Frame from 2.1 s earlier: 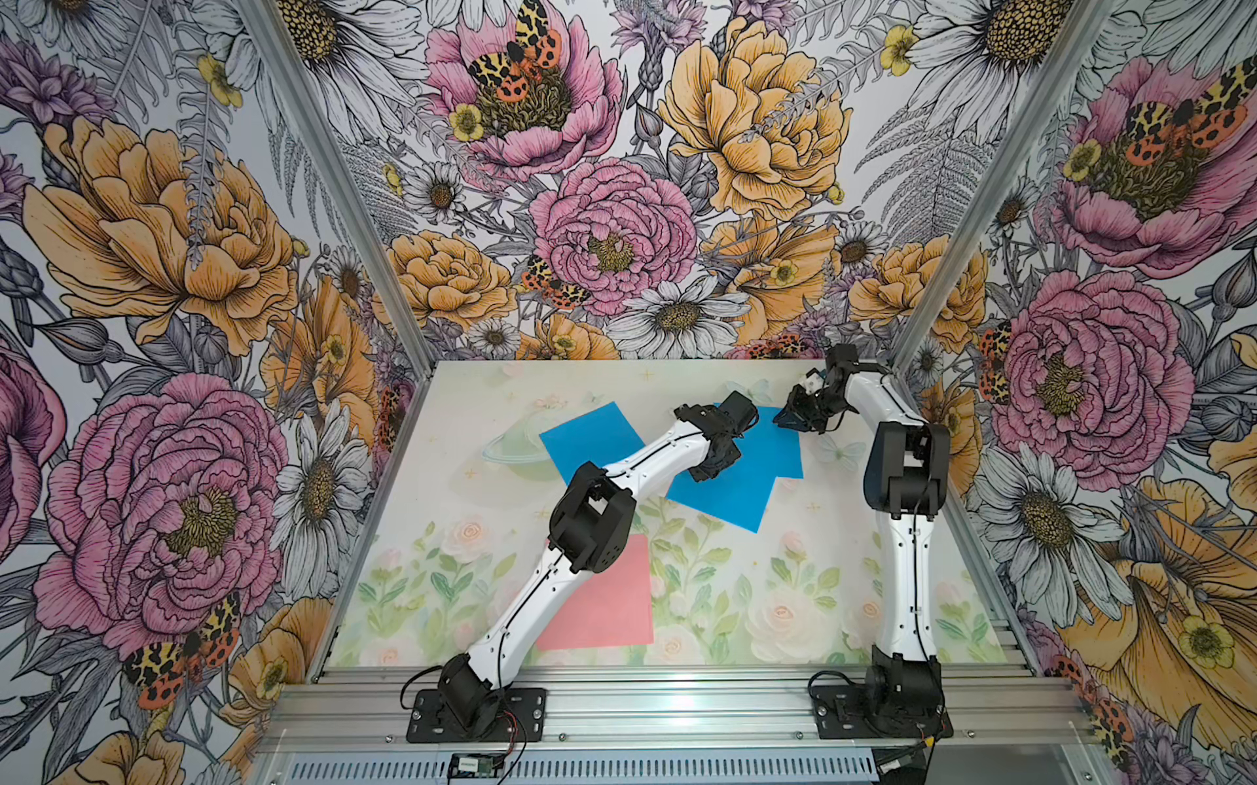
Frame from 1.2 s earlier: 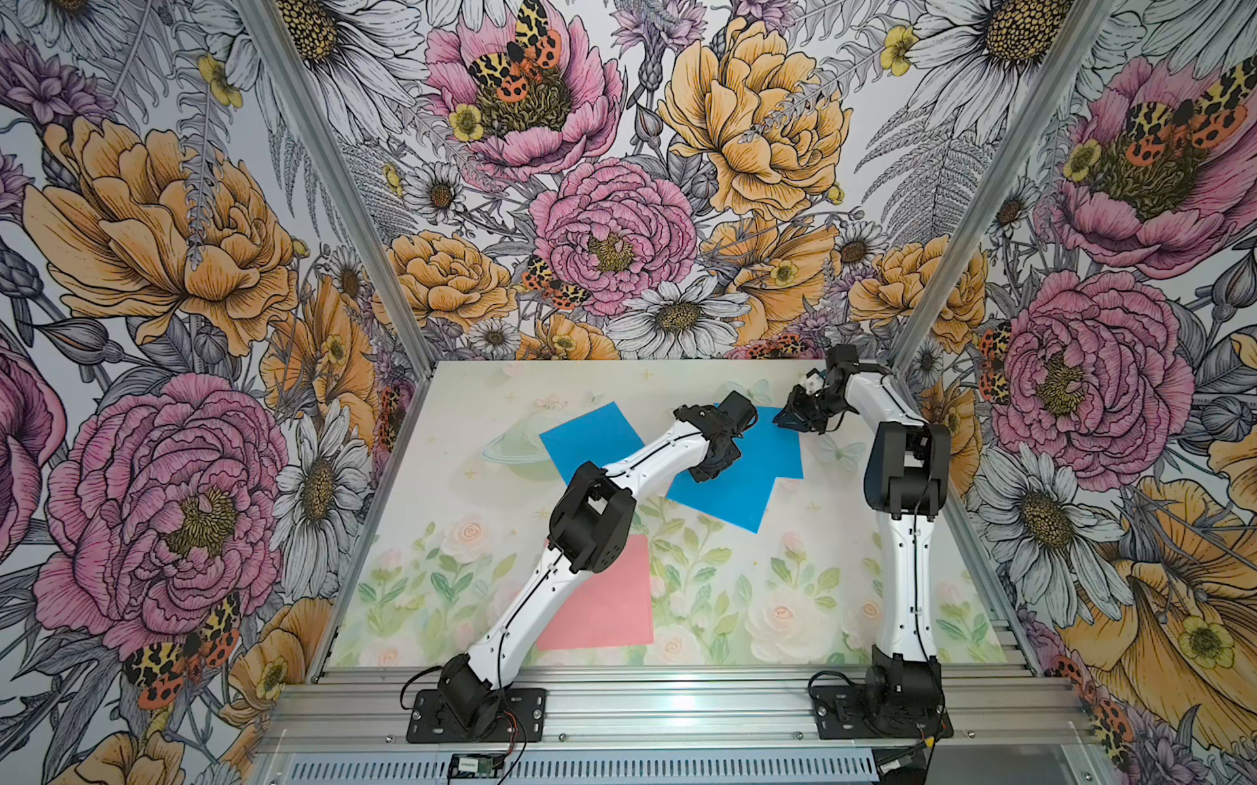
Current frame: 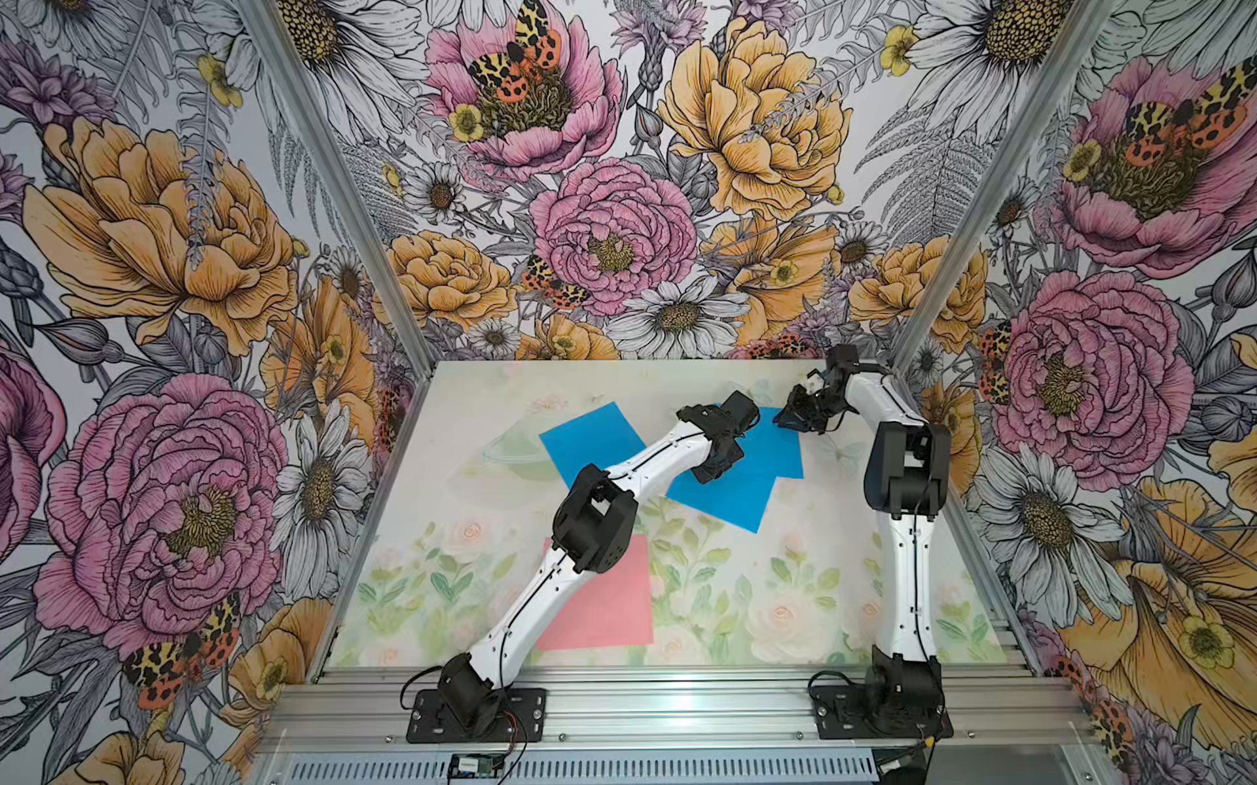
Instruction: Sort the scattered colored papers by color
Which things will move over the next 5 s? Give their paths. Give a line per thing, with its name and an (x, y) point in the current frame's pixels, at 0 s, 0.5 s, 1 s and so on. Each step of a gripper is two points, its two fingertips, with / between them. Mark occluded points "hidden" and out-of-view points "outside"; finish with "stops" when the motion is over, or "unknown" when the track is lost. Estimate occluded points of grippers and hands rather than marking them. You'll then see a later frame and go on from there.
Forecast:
blue paper square: (754, 440) (778, 445) (792, 504) (797, 599) (742, 571) (730, 581) stops
left gripper: (701, 477)/(705, 473) (721, 477)/(725, 475) (735, 522)/(738, 520) (725, 626)/(729, 624) (697, 636)/(701, 634) (683, 641)/(687, 639) (693, 640)/(697, 638) (682, 632)/(685, 630) (678, 628)/(682, 626) (682, 638)/(685, 636) (666, 638)/(685, 626)
right gripper: (774, 422)/(780, 426) (788, 391)/(793, 394) (801, 420)/(807, 424) (799, 493)/(805, 498) (786, 514)/(792, 520) (775, 533)/(781, 539) (762, 528)/(768, 532) (764, 536)/(770, 540) (766, 544)/(772, 548) (770, 555)/(776, 559) (770, 555)/(776, 559)

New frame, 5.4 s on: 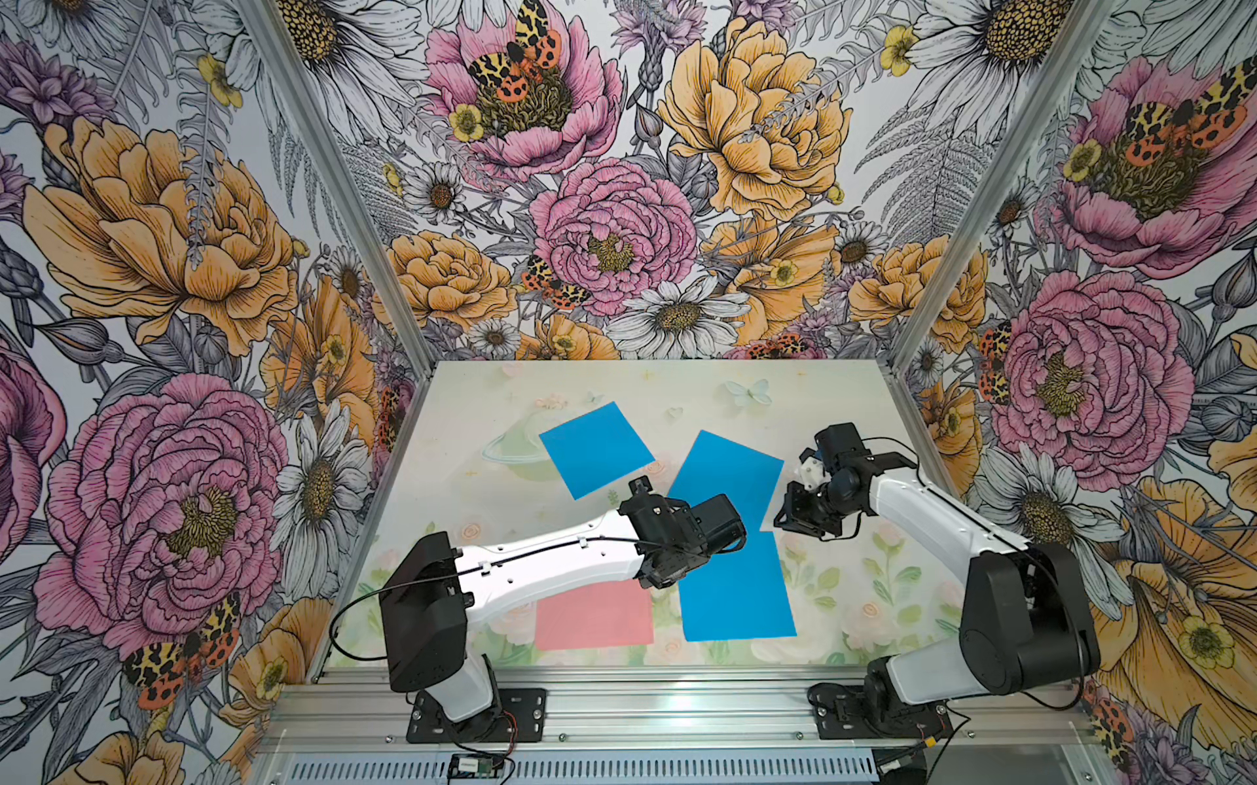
left gripper: (650, 583)/(674, 573) (613, 485)/(642, 475) (633, 470)/(664, 464) (640, 480)/(671, 476) (650, 488)/(681, 485) (655, 495)/(686, 491) (657, 498)/(689, 494) (666, 501)/(694, 491) (678, 504)/(699, 486) (688, 506)/(703, 482) (693, 497)/(703, 484)
right gripper: (774, 522)/(780, 528) (752, 435)/(758, 440) (758, 448)/(763, 450) (764, 455)/(770, 457) stops

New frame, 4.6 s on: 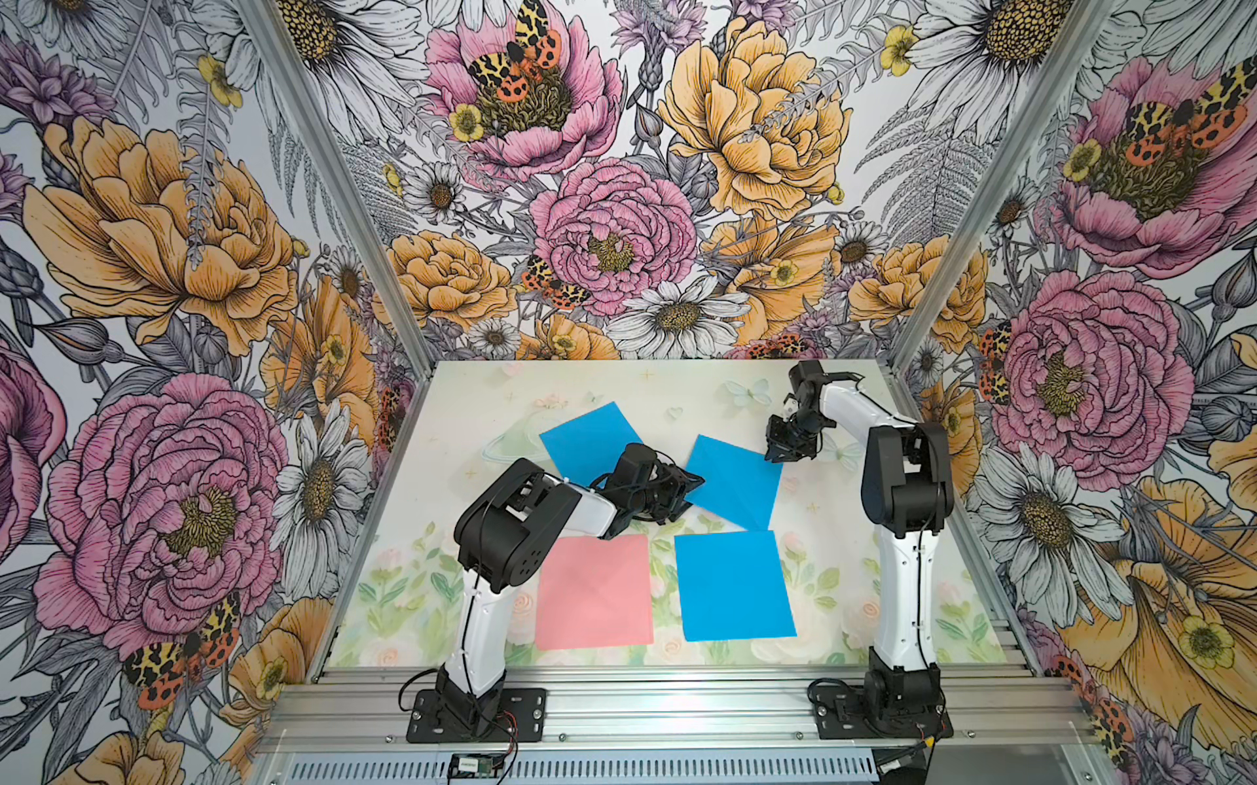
blue paper square: (731, 483) (735, 480) (751, 461) (778, 461) (784, 556) (751, 586) (739, 588) stops
left gripper: (689, 506)/(703, 481) (697, 492)/(706, 481) (716, 464)/(722, 458) (749, 450)/(753, 446) (746, 531)/(750, 528) (714, 557)/(718, 555) (700, 560)/(704, 558) stops
right gripper: (766, 459)/(772, 461) (766, 458)/(772, 460) (767, 442)/(776, 447) (784, 405)/(797, 413) (785, 452)/(801, 459) (764, 506)/(783, 512) (753, 525)/(772, 531) (747, 525)/(767, 530) (740, 523)/(760, 527) (732, 517)/(752, 520) (729, 518)/(749, 521)

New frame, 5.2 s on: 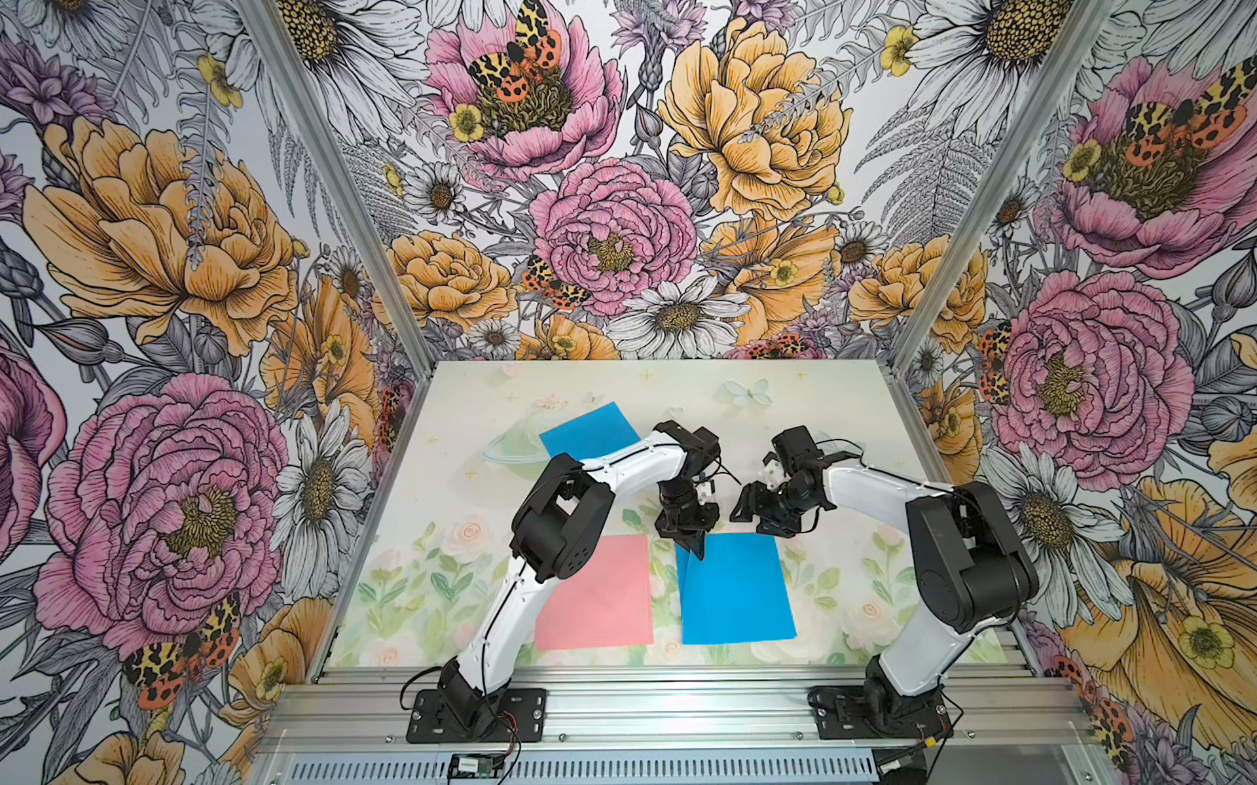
left gripper: (699, 559)/(703, 557) (696, 556)/(705, 552) (682, 549)/(697, 543) (626, 524)/(648, 520) (570, 499)/(599, 497) (530, 470)/(562, 466) (521, 443)/(549, 437) (523, 437)/(549, 430) (526, 439)/(551, 432) (539, 440)/(566, 433) (541, 436)/(566, 431)
right gripper: (729, 518)/(748, 522) (728, 519)/(747, 522) (726, 519)/(746, 521) (724, 512)/(743, 514) (722, 505)/(740, 508) (694, 483)/(709, 487) (642, 452)/(653, 456) (626, 445)/(636, 451) stops

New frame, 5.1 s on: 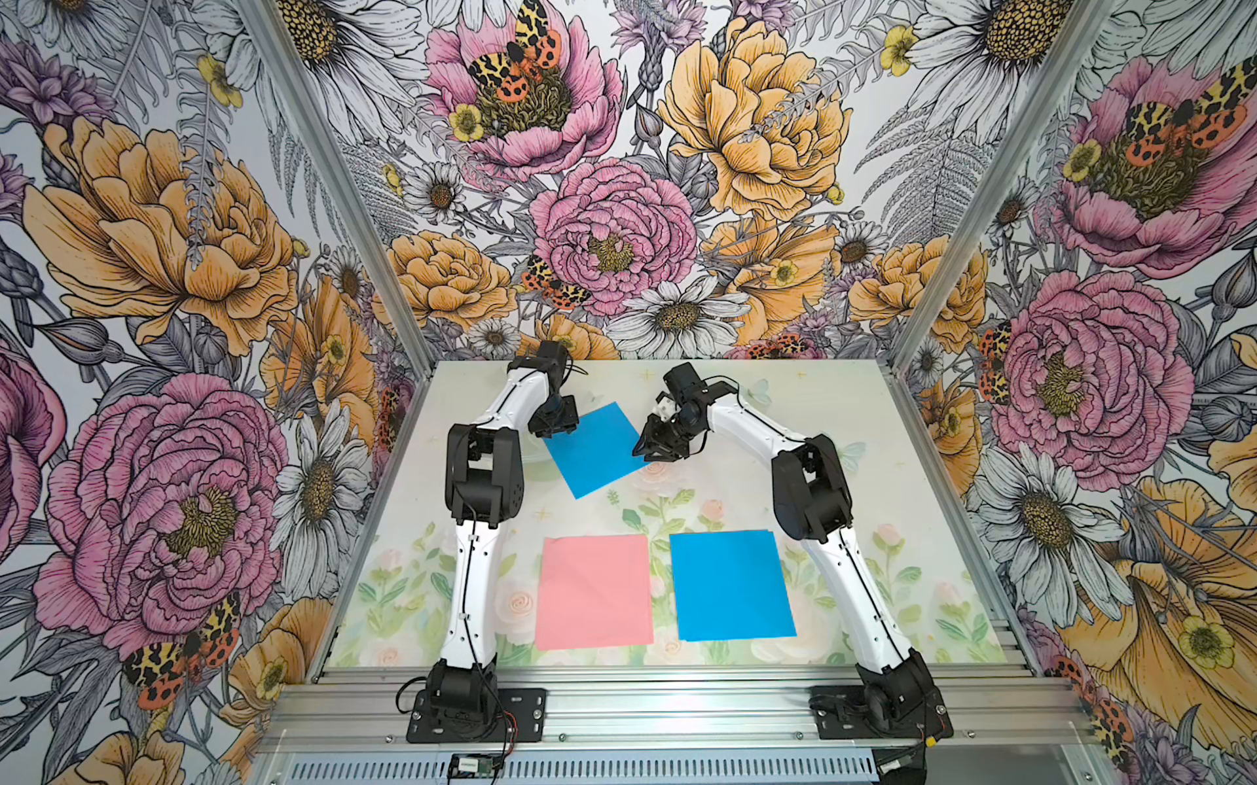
blue paper square: (595, 449) (595, 449) (599, 449) (608, 444) (616, 437) (622, 435) (621, 440) (616, 448) (616, 434) (736, 424) (778, 514)
left gripper: (540, 436)/(566, 430) (537, 436)/(560, 428) (537, 437)/(561, 428) (550, 450)/(577, 432) (568, 469)/(593, 439) (586, 480)/(602, 446) (608, 484)/(619, 457) (595, 486)/(602, 473) (598, 446)/(603, 439) (713, 427)/(717, 421) (745, 511)/(750, 506)
right gripper: (632, 451)/(642, 459) (634, 451)/(644, 459) (638, 453)/(648, 459) (643, 452)/(653, 459) (646, 451)/(656, 459) (646, 451)/(656, 459) (648, 451)/(658, 459) (654, 453)/(666, 459) (695, 434)/(710, 442) (794, 417)/(812, 425) (822, 444)/(843, 451)

